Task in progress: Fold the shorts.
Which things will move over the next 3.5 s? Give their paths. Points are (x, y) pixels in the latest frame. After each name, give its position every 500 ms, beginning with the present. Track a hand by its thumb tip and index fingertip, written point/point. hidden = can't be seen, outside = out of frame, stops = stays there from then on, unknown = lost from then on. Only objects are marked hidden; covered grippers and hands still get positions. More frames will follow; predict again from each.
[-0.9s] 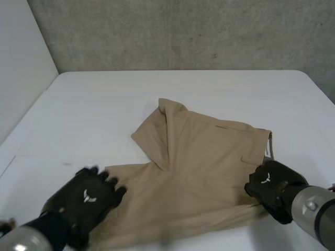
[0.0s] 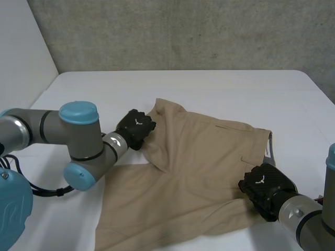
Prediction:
tan shorts: (185, 177) (183, 178) (183, 176) (186, 170) (192, 154) (202, 140) (198, 138) (213, 145)
left black robot hand: (141, 144)/(154, 127) (119, 148)/(129, 131) (108, 155)/(124, 117) (107, 221)/(124, 187) (132, 151)/(144, 124) (152, 120)/(163, 86) (139, 156)/(152, 107) (127, 141)/(137, 89)
right black robot hand: (254, 203)/(242, 189) (255, 202)/(243, 187) (255, 197)/(243, 180) (257, 188)/(247, 174) (258, 154)/(250, 135) (255, 116)/(250, 88) (267, 163)/(261, 144) (238, 128)/(222, 109)

